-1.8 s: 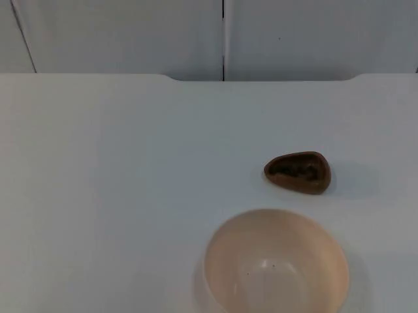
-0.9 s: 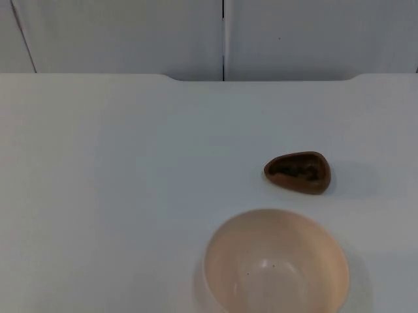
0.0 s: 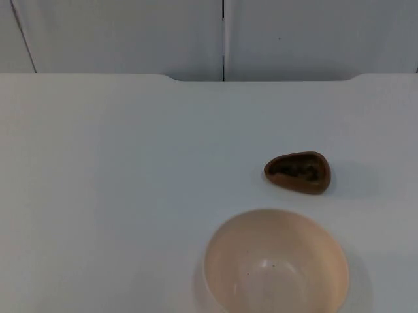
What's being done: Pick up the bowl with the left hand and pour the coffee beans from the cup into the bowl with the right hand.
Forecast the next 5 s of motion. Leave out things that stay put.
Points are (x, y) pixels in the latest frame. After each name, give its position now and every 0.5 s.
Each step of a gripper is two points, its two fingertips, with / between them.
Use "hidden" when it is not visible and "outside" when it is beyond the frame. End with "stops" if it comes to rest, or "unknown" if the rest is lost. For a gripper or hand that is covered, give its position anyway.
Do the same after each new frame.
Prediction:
robot's left gripper: outside outside outside outside outside outside outside outside outside outside/(15, 105) outside/(23, 96)

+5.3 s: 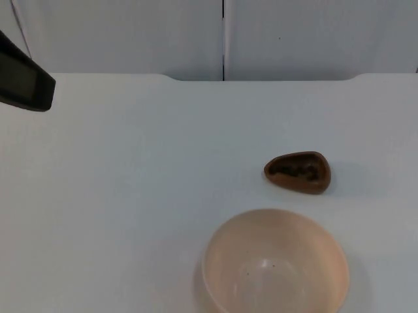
robot's left gripper: outside/(33, 102) (32, 130)/(101, 123) (115, 148)/(190, 152) (145, 200)/(220, 209) (157, 221)/(230, 223) (159, 223)/(231, 224) (168, 234)/(238, 245) (164, 226)/(231, 235) (166, 246)/(230, 258) (172, 241)/(233, 254) (175, 237)/(235, 246)

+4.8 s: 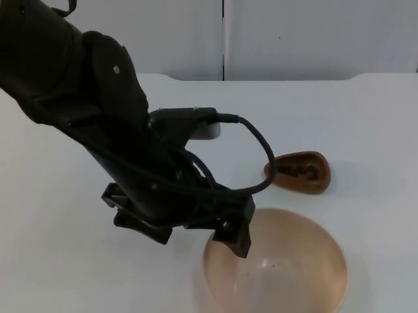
pale pink bowl: (276, 269) (276, 269) (276, 269) (266, 255) (246, 202) (185, 190) (166, 188) (167, 187) (179, 175) (176, 170) (176, 170)
robot's left gripper: (175, 237)/(235, 246) (175, 249)/(230, 258) (181, 249)/(224, 256) (202, 253)/(203, 253) (195, 192)/(196, 192) (120, 184)/(121, 184) (109, 183)/(110, 183) (110, 183)/(111, 182) (123, 177)/(124, 177) (120, 173)/(121, 172) (120, 172)/(121, 171)

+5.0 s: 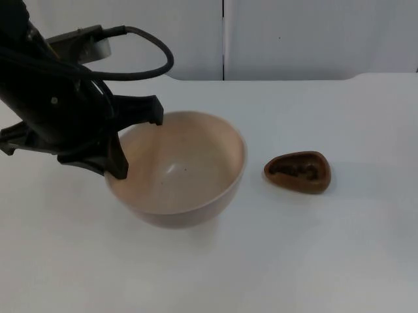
pale pink bowl: (176, 170) (179, 168) (181, 167) (183, 166) (184, 164) (184, 163) (185, 161) (185, 160) stops
robot's left gripper: (120, 172)/(121, 171) (121, 172)/(122, 172) (125, 172)/(126, 172) (126, 172)/(126, 172) (127, 171)/(128, 170) (127, 170)/(128, 169) (128, 168)/(129, 168) stops
robot's right gripper: outside outside outside (373, 67)/outside (358, 102)/outside (334, 119)/(396, 118) (321, 142)/(376, 140) (317, 159)/(366, 157) (314, 162)/(360, 161) (312, 164)/(357, 164) (314, 164)/(355, 164)

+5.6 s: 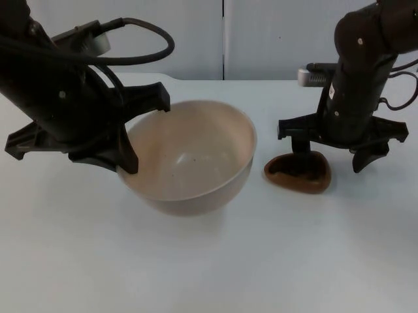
pale pink bowl: (187, 158) (187, 158) (187, 157) (187, 157) (187, 157) (187, 156) (187, 156) (187, 156) (188, 156) (191, 153) (200, 156)
brown wooden cup: (298, 173) (298, 171) (299, 169) (320, 137) (340, 105) (361, 72) (369, 55) (359, 37) (321, 37) (263, 12) (258, 13)
coffee beans: (296, 171) (296, 171) (298, 169) (318, 139) (338, 108) (358, 78) (364, 60) (353, 41) (315, 43) (255, 14) (247, 17)
robot's left gripper: (130, 167)/(131, 167) (130, 167)/(131, 167) (131, 167)/(131, 167) (131, 167)/(131, 167) (131, 166)/(132, 166) (131, 166)/(132, 166) (131, 166)/(132, 166) (131, 166)/(132, 166) (131, 166)/(132, 166) (134, 165)/(135, 165) (144, 156)/(145, 156)
robot's right gripper: (311, 165)/(351, 167) (312, 171)/(347, 173) (321, 169)/(333, 169) (323, 165)/(332, 165) (345, 113)/(354, 113) (390, 71)/(400, 69) (397, 44)/(407, 42) (394, 32)/(404, 30) (349, 25)/(359, 22) outside outside

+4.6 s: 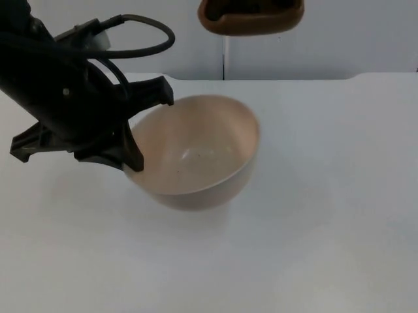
pale pink bowl: (192, 152) (201, 157) (211, 163) stops
brown wooden cup: (251, 7) (260, 15) (268, 23) (265, 9) (266, 16) (255, 5) (247, 0) (247, 0) (247, 0) (248, 1) (251, 3)
coffee beans: (243, 8) (248, 20) (253, 31) (246, 19) (248, 32) (236, 19) (225, 48) (214, 152) (201, 190) (197, 194) (197, 194)
robot's left gripper: (136, 165)/(136, 165) (151, 155)/(152, 155) (154, 177)/(155, 177) (154, 177)/(155, 177) stops
robot's right gripper: outside (306, 12)/(316, 6) outside outside outside outside outside outside outside outside outside

